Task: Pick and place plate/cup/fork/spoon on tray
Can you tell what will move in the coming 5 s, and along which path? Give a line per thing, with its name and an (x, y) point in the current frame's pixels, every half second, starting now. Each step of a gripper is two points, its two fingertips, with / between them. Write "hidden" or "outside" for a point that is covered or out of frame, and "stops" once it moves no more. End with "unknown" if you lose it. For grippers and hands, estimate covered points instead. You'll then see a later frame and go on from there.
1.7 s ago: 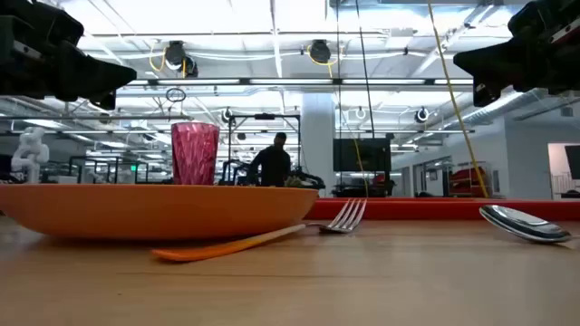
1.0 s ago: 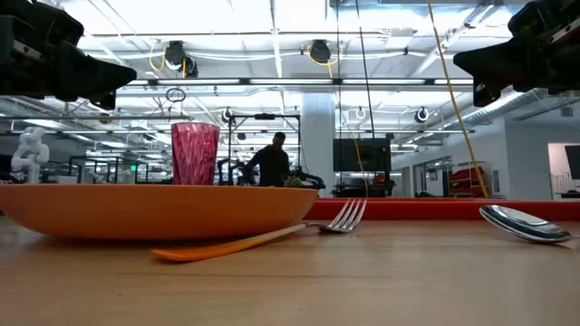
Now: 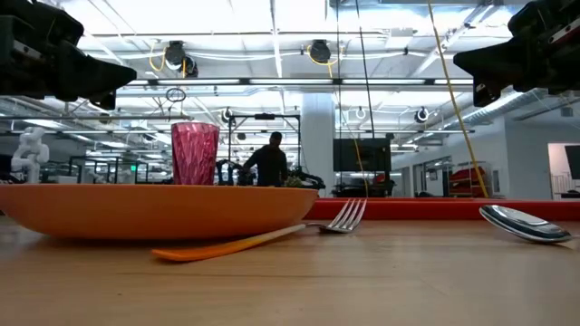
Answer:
robot's left gripper: (136, 74)/(134, 73) (136, 74)/(134, 73) (136, 74)/(134, 73) (136, 74)/(134, 73) (138, 73)/(136, 72) (139, 60)/(138, 59) (136, 35)/(134, 33) outside outside outside (213, 50)/(212, 48)
robot's right gripper: (460, 61)/(460, 61) (460, 61)/(460, 61) (460, 61)/(460, 61) (460, 61)/(460, 61) (460, 61)/(460, 61) (460, 61)/(460, 61) (459, 61)/(459, 61) (459, 63)/(459, 63) (449, 73)/(449, 73) (447, 75)/(447, 75) (447, 77)/(447, 77)

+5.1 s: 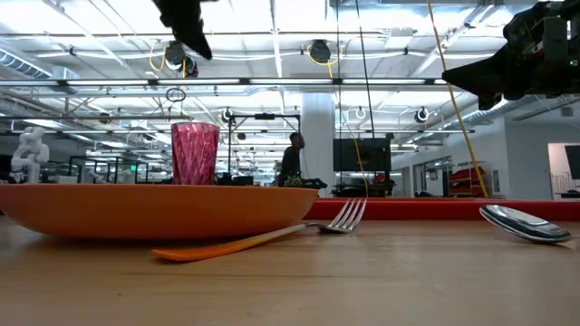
pink faceted cup: (195, 166) (195, 166) (195, 166) (195, 166) (209, 151) (244, 97) (288, 71) (308, 111) (304, 163) (304, 168) (304, 169)
robot's left gripper: (212, 62)/(211, 60) (199, 105)/(197, 102) (190, 131)/(185, 133) (193, 137)/(190, 138) (204, 126)/(204, 126) (239, 69)/(239, 69) (278, 38)/(278, 38) (305, 90)/(305, 90) (299, 138)/(298, 138) stops
robot's right gripper: (447, 80)/(447, 80) (448, 83)/(448, 83) (448, 85)/(448, 85) (448, 84)/(448, 84) (447, 84)/(447, 84) (447, 84)/(447, 84) (446, 85)/(446, 85) (445, 96)/(445, 96) (443, 103)/(443, 103) stops

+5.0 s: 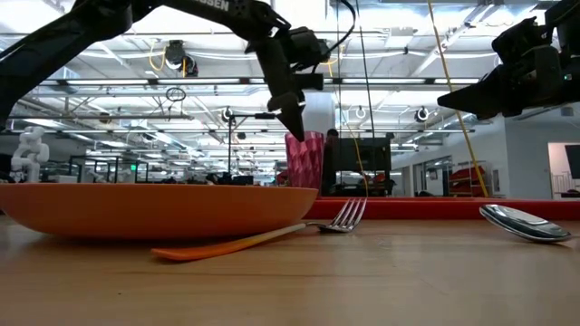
orange plate: (154, 210) (154, 210) (154, 210) (154, 210) (154, 210) (154, 210) (154, 210) (168, 190) (190, 156) (232, 78) (242, 89)
robot's left gripper: (302, 137)/(301, 138) (305, 122)/(305, 123) (300, 87)/(300, 86) (254, 47)/(249, 41) (175, 82)/(137, 55) (139, 191)/(94, 201) (139, 186)/(107, 200) (114, 238)/(92, 253) (120, 155)/(117, 156) (124, 71)/(120, 71) (136, 77)/(133, 77)
robot's right gripper: (443, 104)/(443, 104) (443, 100)/(443, 100) (443, 101)/(443, 101) (441, 96)/(441, 96) (445, 121)/(445, 121) (443, 90)/(443, 90) (428, 77)/(428, 77) (404, 44)/(404, 44) (395, 107)/(391, 107) (406, 81)/(382, 75) (388, 115)/(369, 102)

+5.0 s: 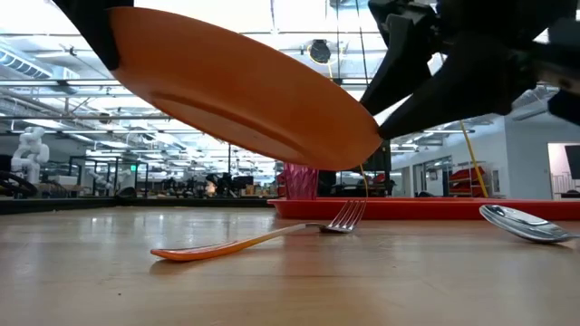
orange plate: (242, 89) (273, 88) (304, 86) (360, 104) (394, 141) (400, 171) (391, 189) (385, 194) (381, 198) stops
robot's left gripper: (136, 77)/(133, 77) (168, 71)/(158, 74) (202, 30)/(180, 49) (123, 11)/(107, 16) (147, 3)/outside outside outside outside outside outside (289, 29)/(314, 13)
robot's right gripper: (388, 115)/(369, 102) (382, 135)/(380, 133) (379, 119)/(379, 118) (433, 94)/(432, 94) (420, 131)/(420, 130) (409, 164)/(409, 164) (394, 188)/(394, 188) (382, 193)/(382, 192) (379, 195)/(379, 192) (372, 176)/(373, 172) (395, 108)/(395, 110)

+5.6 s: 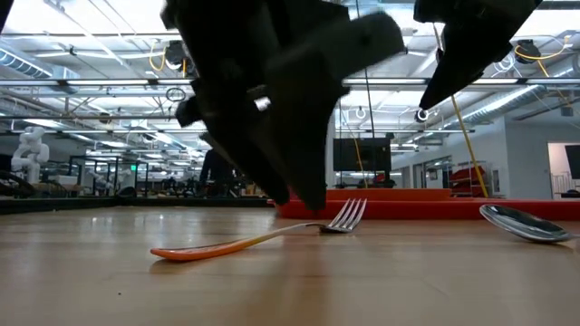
orange-handled fork: (267, 235) (269, 235) (271, 235) (280, 191) (292, 117) (305, 42) (306, 3) (343, 3) (349, 3) (372, 11) (392, 31)
robot's left gripper: (294, 204)/(327, 211) (295, 216)/(326, 224) (307, 241)/(333, 249) (319, 221)/(322, 222) (290, 92)/(292, 92) (325, 23)/(328, 22) outside outside outside outside outside
robot's right gripper: (426, 97)/(425, 102) (426, 98)/(425, 103) (427, 97)/(426, 102) (427, 98)/(426, 102) (444, 90)/(440, 96) (388, 45)/(384, 53) outside/(374, 16) outside outside outside (384, 26)/(384, 26)

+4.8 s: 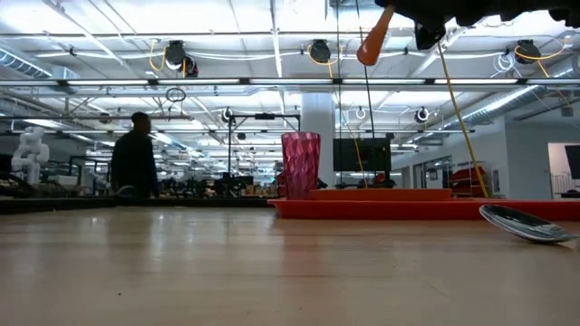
orange-handled fork: (386, 15) (401, 43) (412, 48) (417, 49) (406, 53) (391, 55) (386, 53) (386, 44) (384, 28) (389, 23) (398, 20)
robot's left gripper: outside outside outside outside outside outside (369, 0)/(370, 0) outside outside outside outside
robot's right gripper: outside (390, 40)/(390, 40) (401, 34)/(401, 34) (404, 34)/(404, 34) (399, 39)/(399, 39) (382, 51)/(383, 57) (392, 38)/(398, 42) (390, 25)/(394, 31) (389, 14)/(394, 20) outside (389, 12)/(396, 14)

